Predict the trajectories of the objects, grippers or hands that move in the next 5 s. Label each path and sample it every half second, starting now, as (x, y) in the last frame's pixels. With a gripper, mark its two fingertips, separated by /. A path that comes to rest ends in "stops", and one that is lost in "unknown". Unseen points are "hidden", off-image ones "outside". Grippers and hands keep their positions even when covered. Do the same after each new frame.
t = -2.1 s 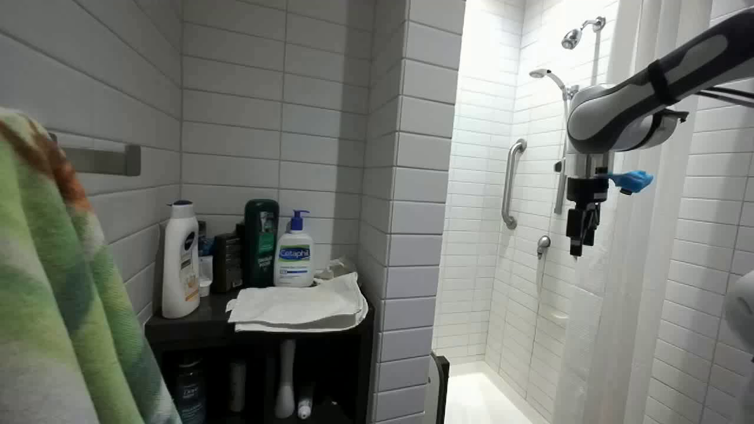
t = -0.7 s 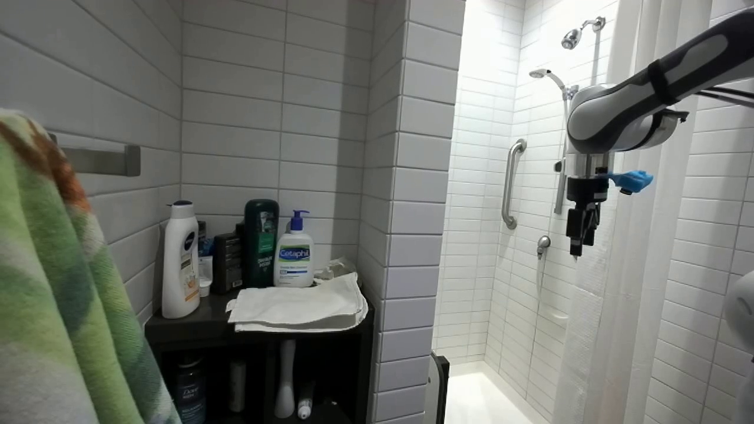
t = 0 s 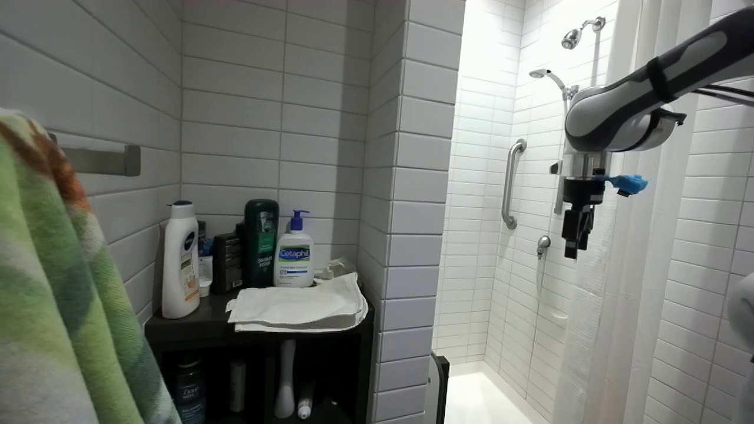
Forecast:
gripper: (584, 249)/(574, 257) (564, 254)/(560, 258) (561, 247)/(562, 251) (567, 239)/(575, 236) (546, 235)/(560, 234) (482, 214)/(494, 226) (420, 197)/(426, 218) (377, 215)/(378, 248) (353, 230)/(349, 268) (338, 229)/(330, 269) (336, 232)/(328, 272)

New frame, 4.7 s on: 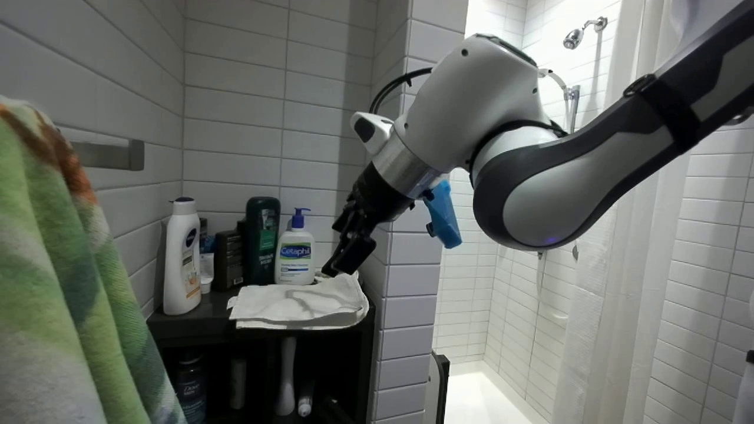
gripper: (337, 232)/(328, 272) (336, 232)/(328, 272) (340, 246)/(331, 288) (340, 254)/(329, 299) (327, 260)/(316, 311) (303, 250)/(291, 301) (268, 250)/(258, 300) (280, 245)/(272, 289) (295, 237)/(291, 277) (299, 243)/(297, 283) (298, 243)/(297, 283)

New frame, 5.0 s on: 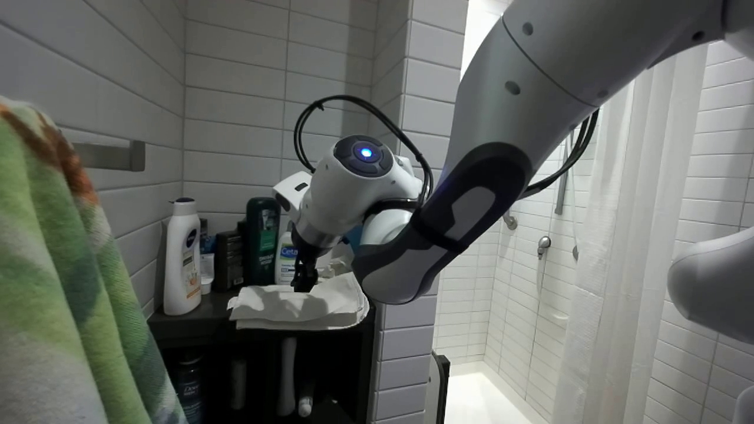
gripper: (298, 243)/(297, 283) (298, 242)/(300, 282) (301, 244)/(304, 283) (287, 256)/(289, 294) (276, 273)/(279, 312) (285, 270)/(289, 307) (288, 271)/(290, 307) (289, 274)/(290, 308) (291, 274)/(291, 307) (290, 258)/(290, 290) (281, 246)/(280, 278)

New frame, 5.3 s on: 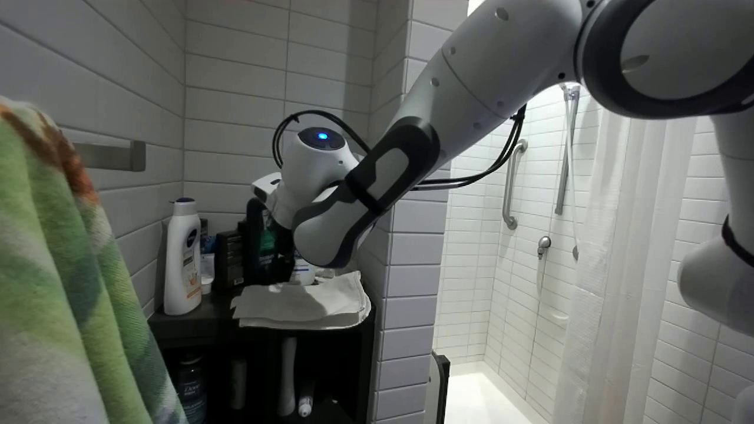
gripper: (280, 246)/(279, 279) (281, 251)/(285, 284) (271, 280)/(277, 314) (285, 288)/(292, 321) (292, 298)/(300, 332) (289, 293)/(296, 329) (292, 297)/(299, 333) (297, 298)/(303, 334) (297, 301)/(302, 331) (297, 306)/(299, 318) (297, 301)/(298, 305)

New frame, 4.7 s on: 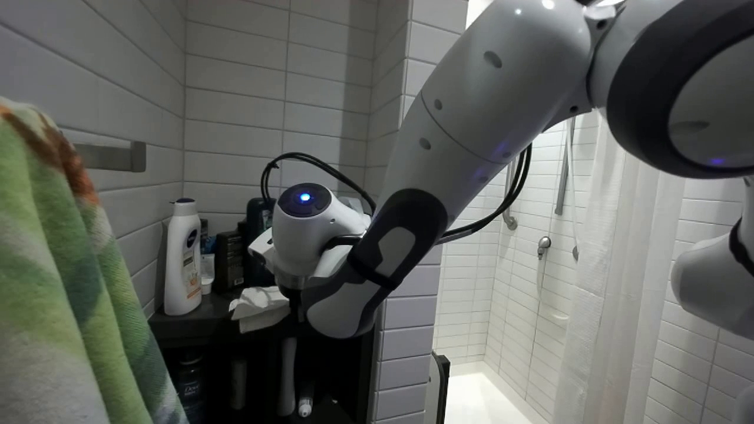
white cloth towel: (299, 304) (305, 296) (313, 288) (327, 282) (346, 291) (356, 316) (363, 356) (387, 394) (390, 411) (382, 417) hidden
gripper: (297, 308)/(297, 315) (302, 289)/(302, 292) (311, 274)/(312, 277) (322, 259)/(322, 263) (340, 261)/(340, 264) (347, 277)/(348, 281) (350, 316)/(351, 320) (364, 363)/(366, 367) (364, 375)/(367, 380) (355, 382)/(358, 387) (345, 400)/(348, 405)

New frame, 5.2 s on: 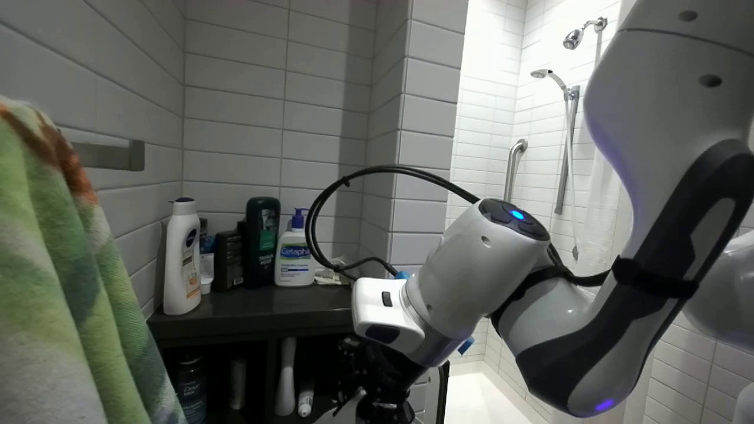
white cloth towel: hidden hidden (285, 382) (298, 365) (302, 359) (302, 360) (307, 363) (329, 368) (330, 362) (321, 359) (324, 365)
gripper: (339, 413)/(342, 418) (275, 389)/(279, 395) (266, 345)/(269, 349) (294, 321)/(296, 325) (294, 317)/(297, 321) (293, 325)/(295, 329) (302, 328)/(304, 331) (324, 337)/(326, 340) (317, 332)/(320, 335) (302, 326)/(305, 329) (311, 334)/(313, 336)

